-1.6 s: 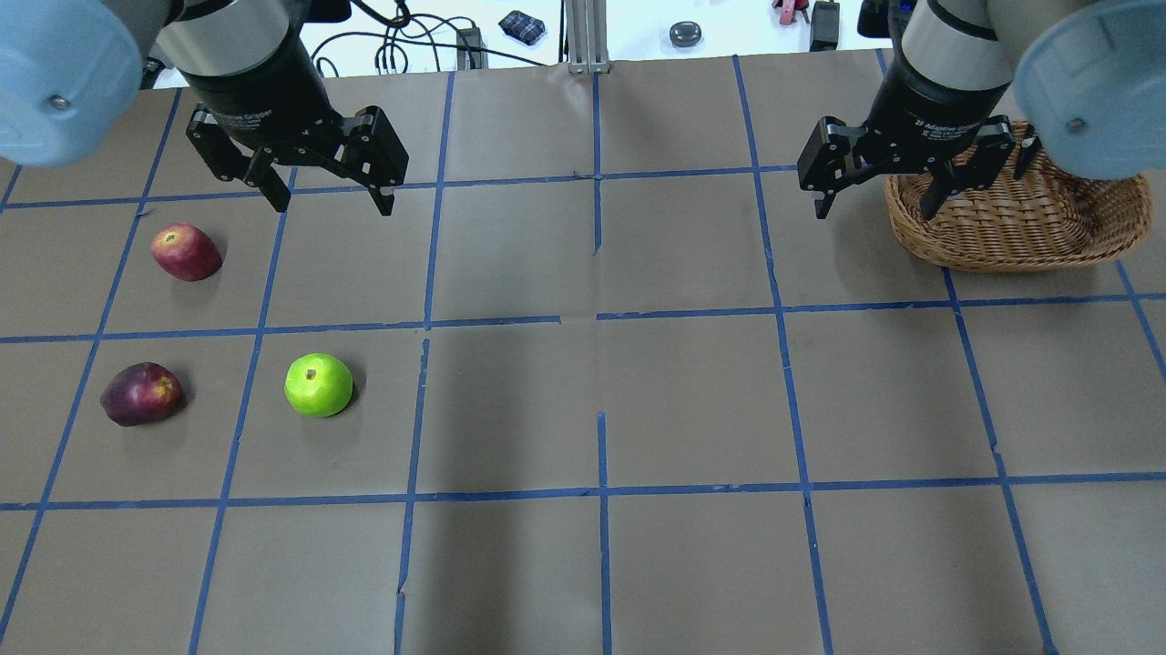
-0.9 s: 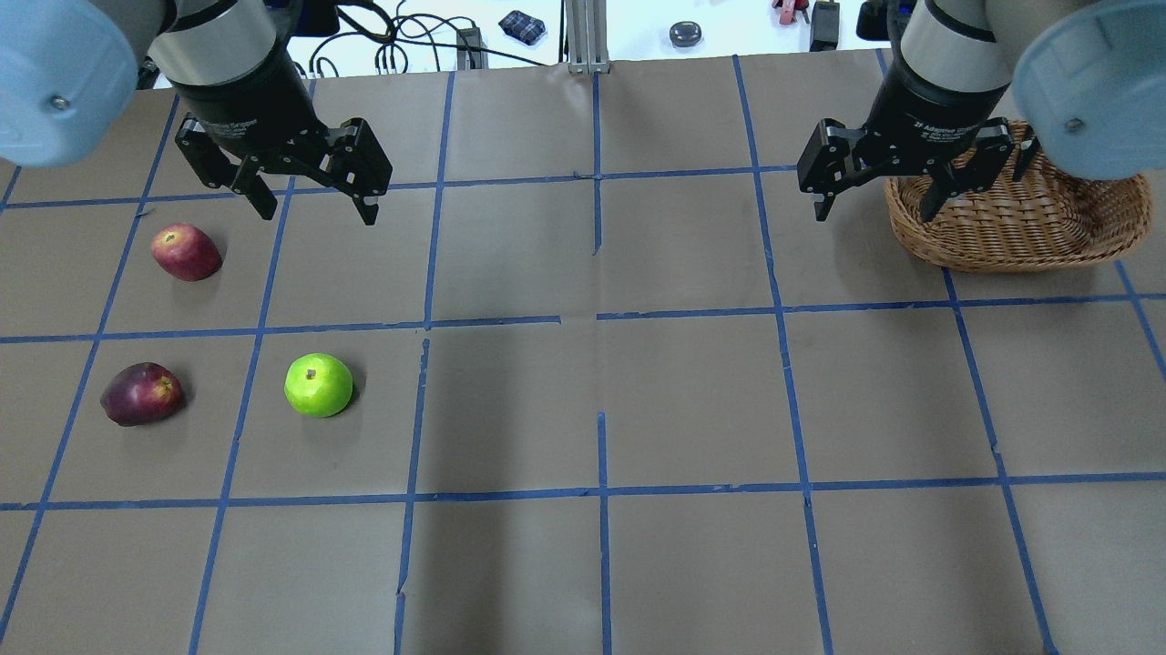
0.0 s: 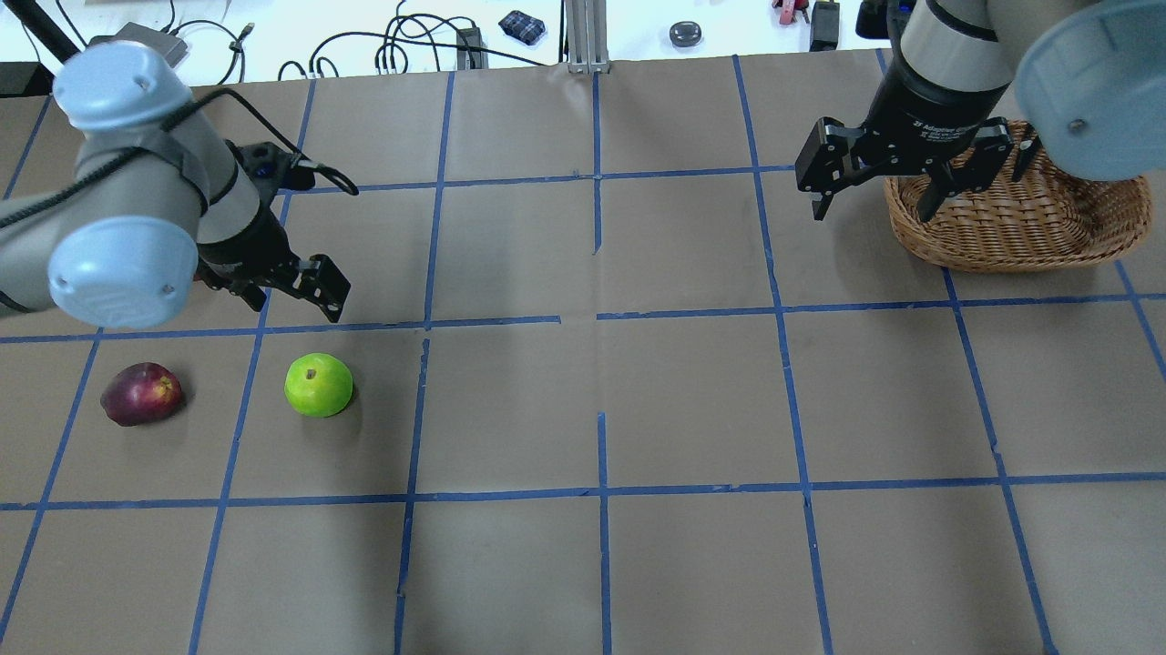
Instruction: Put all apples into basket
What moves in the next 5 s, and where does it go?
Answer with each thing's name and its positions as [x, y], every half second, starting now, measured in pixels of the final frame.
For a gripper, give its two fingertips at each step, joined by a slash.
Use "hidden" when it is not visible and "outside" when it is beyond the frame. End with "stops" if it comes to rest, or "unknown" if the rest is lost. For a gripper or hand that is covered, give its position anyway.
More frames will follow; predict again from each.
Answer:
green apple: [319, 386] [319, 386] [319, 383] [324, 369] [386, 332] [544, 321] [603, 326] stops
robot's left gripper: [277, 326]/[343, 337] [280, 365]/[342, 377] [288, 381]/[347, 392] [296, 366]/[348, 372] [382, 318]/[439, 308] [532, 326]/[582, 297] [576, 338]/[624, 308] [497, 299]/[561, 278] [305, 291]/[376, 296] [177, 333]/[234, 355] [116, 353]/[149, 392]
robot's right gripper: [820, 213]/[916, 214] [819, 213]/[915, 214] [819, 207]/[915, 208] [818, 203]/[912, 205] [817, 204]/[911, 205] [817, 202]/[909, 204] [809, 212]/[897, 213] [805, 215]/[891, 216] [715, 222]/[794, 225] [619, 267]/[690, 270] [580, 298]/[647, 301]

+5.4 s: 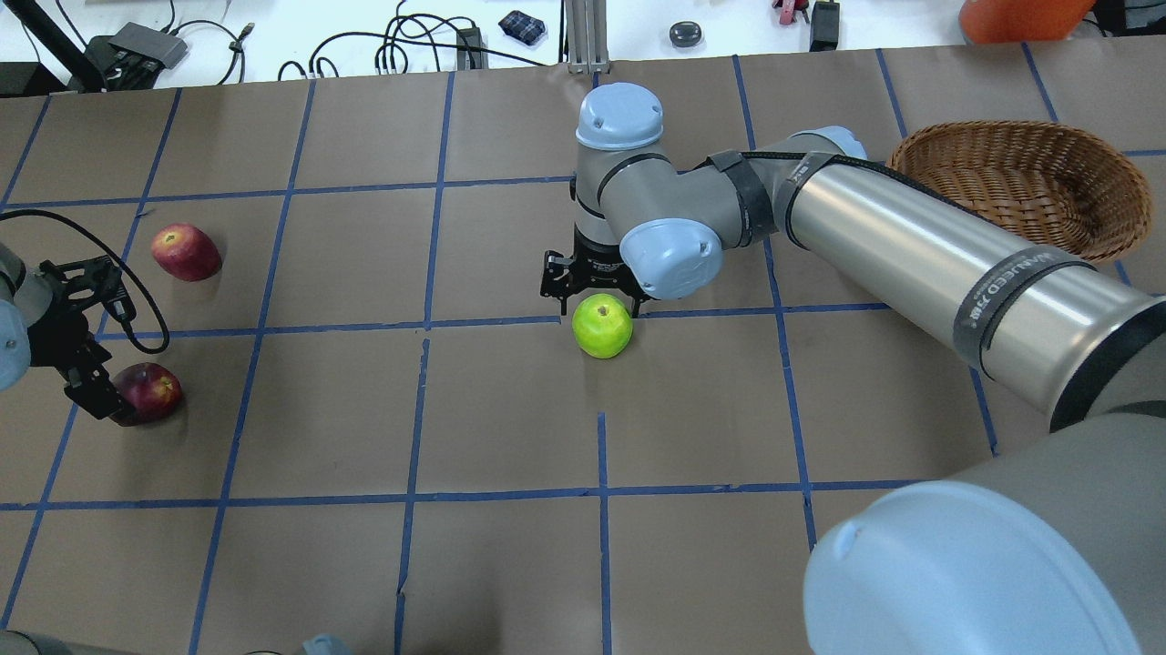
green apple: [603, 326] [603, 326] [634, 311] [759, 247] [958, 209] [1048, 208] [1093, 203] [1090, 194] [1086, 195] stops
dark purple-red apple: [142, 393] [142, 393] [145, 388] [160, 368] [232, 337] [366, 314] [479, 304] [566, 310] [590, 311] stops
robot's left gripper: [108, 363]/[130, 411] [120, 371]/[138, 419] [137, 375]/[154, 418] [148, 359]/[176, 388] [211, 329]/[253, 344] [340, 315]/[391, 315] [494, 312]/[545, 298] [563, 327]/[612, 308] [544, 302]/[603, 278] [408, 264]/[472, 254] [210, 255]/[273, 257]
robot's right gripper: [569, 311]/[633, 313] [573, 326]/[635, 329] [588, 315]/[645, 316] [717, 250]/[784, 254] [941, 207]/[1015, 206] [1047, 214]/[1112, 202] [1058, 203]/[1120, 189] [1055, 197]/[1115, 184] [1058, 201]/[1125, 185] [1068, 184]/[1142, 164] [926, 173]/[1000, 166]

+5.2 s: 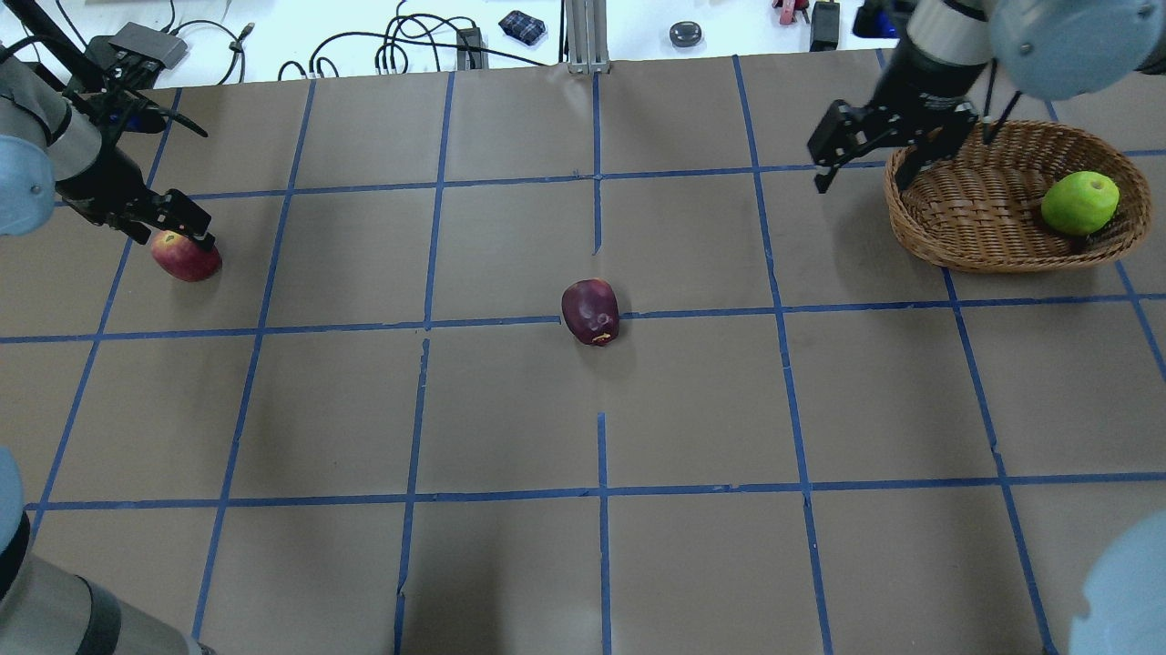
dark purple-red apple: [590, 311] [590, 311] [590, 311] [590, 311] [670, 283] [771, 247] [892, 213] [999, 202] [1026, 200] [1022, 205] [1017, 209]
red apple: [186, 253] [186, 253] [186, 253] [183, 250] [261, 259] [360, 272] [469, 285] [555, 315] [596, 320] [609, 318] [609, 318]
robot's left gripper: [152, 240]/[211, 246] [130, 228]/[185, 238] [154, 248]/[204, 258] [161, 251]/[204, 259] [184, 275]/[229, 277] [293, 288]/[343, 283] [448, 298]/[498, 279] [558, 343]/[600, 313] [574, 327]/[624, 289] [498, 283]/[561, 252] [401, 263]/[479, 251]
robot's right gripper: [823, 188]/[896, 185] [645, 250]/[718, 243] [574, 290]/[641, 283] [561, 314]/[623, 309] [560, 309]/[619, 306] [625, 269]/[679, 268] [854, 205]/[916, 212] [989, 195]/[1049, 200] [995, 193]/[1051, 195] [988, 191]/[1054, 194] [964, 165]/[1036, 165]

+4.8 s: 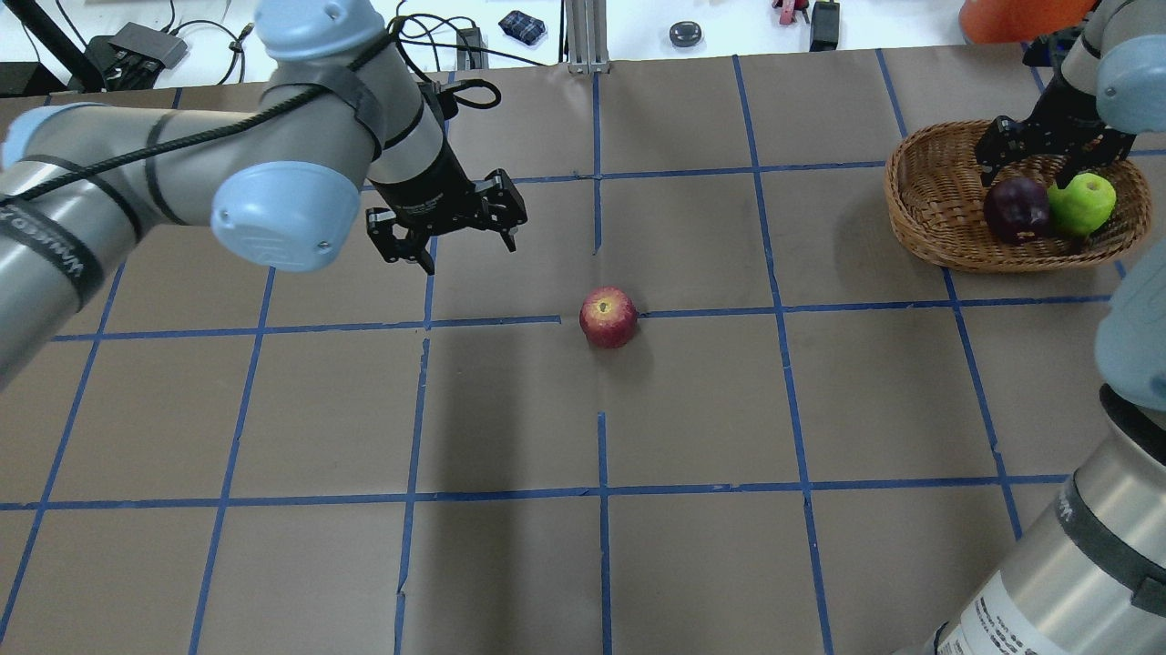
red apple: [609, 318] [609, 318] [609, 318] [609, 318] [610, 315] [612, 311] [614, 306] [754, 257] [912, 202] [979, 184] [977, 194]
robot's left gripper: [436, 269]/[509, 247] [354, 246]/[438, 246] [337, 218]/[424, 219] [331, 208]/[419, 209] [327, 201]/[416, 202] [325, 200]/[415, 201] [324, 198]/[414, 199] stops
robot's right gripper: [986, 180]/[1056, 182] [864, 156]/[938, 154] [663, 204]/[733, 210] [586, 276]/[652, 282] [580, 304]/[644, 309] [578, 323]/[639, 325] [603, 292]/[657, 295] [742, 203]/[803, 211] [919, 175]/[982, 176] [949, 187]/[1007, 187] [944, 196]/[1003, 197]

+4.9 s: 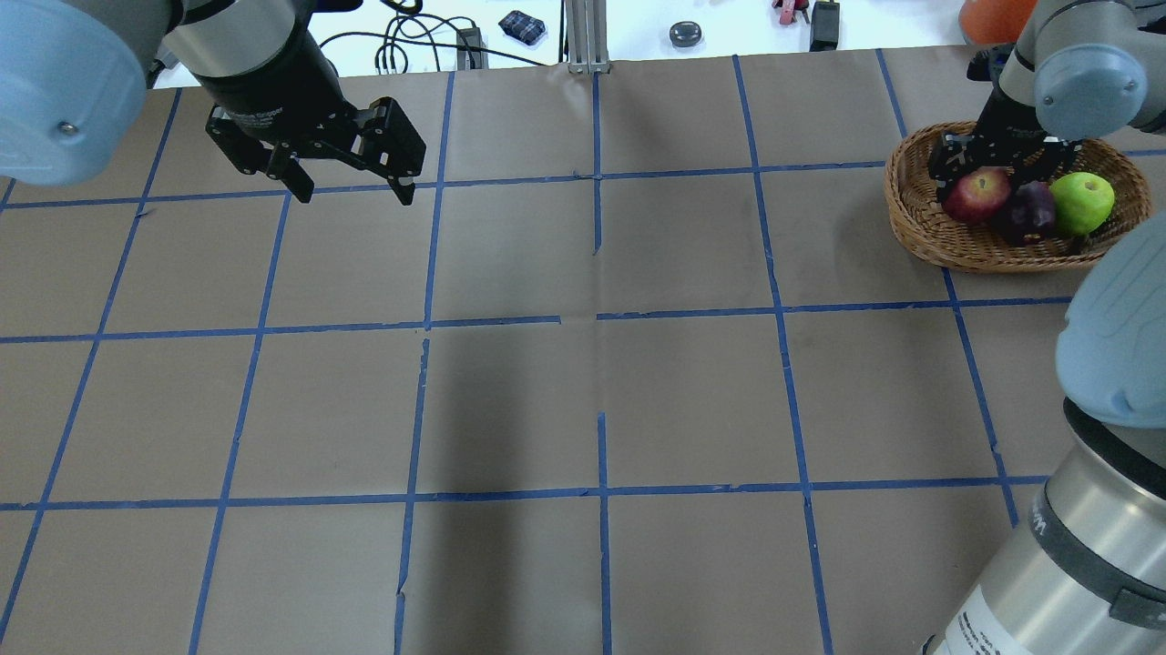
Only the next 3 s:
robot's right gripper: [944, 196]/[1002, 197] [945, 188]/[1015, 190] [910, 167]/[992, 163] [834, 201]/[927, 200] [838, 207]/[936, 207] stops

